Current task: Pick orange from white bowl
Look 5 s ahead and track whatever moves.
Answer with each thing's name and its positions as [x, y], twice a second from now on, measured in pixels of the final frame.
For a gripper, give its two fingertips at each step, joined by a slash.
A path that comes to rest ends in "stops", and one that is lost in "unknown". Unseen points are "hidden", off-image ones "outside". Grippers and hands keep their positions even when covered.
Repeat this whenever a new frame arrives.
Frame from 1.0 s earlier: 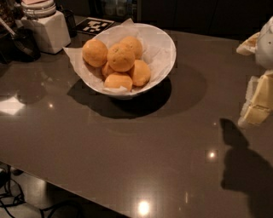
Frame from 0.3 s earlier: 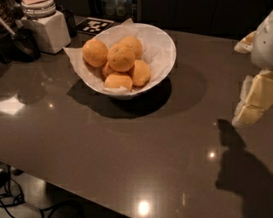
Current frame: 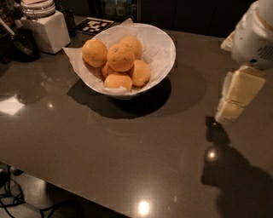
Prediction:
robot gripper: [220, 120]/[222, 47] [198, 114]/[209, 45] [193, 111]/[205, 43] [171, 95]/[184, 33] [156, 81]/[171, 26] [143, 74]/[164, 23] [126, 65]/[157, 21] [115, 59]/[153, 23] [110, 58]/[152, 26] [112, 58]/[155, 32] [108, 62]/[147, 41]

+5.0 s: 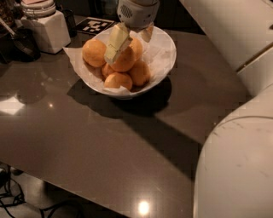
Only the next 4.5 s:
orange: [121, 57] [121, 57] [121, 57] [121, 57] [121, 57] [122, 54] [127, 46] [131, 46] [132, 46] [147, 62]
robot gripper: [108, 62]/[147, 41] [107, 64]/[140, 45] [108, 66]/[135, 49] [109, 67]/[133, 50] [110, 66]/[132, 51] [111, 63]/[132, 47] [118, 57]/[136, 39] [123, 58]/[140, 39] [122, 59]/[139, 40] [134, 74]/[149, 52]

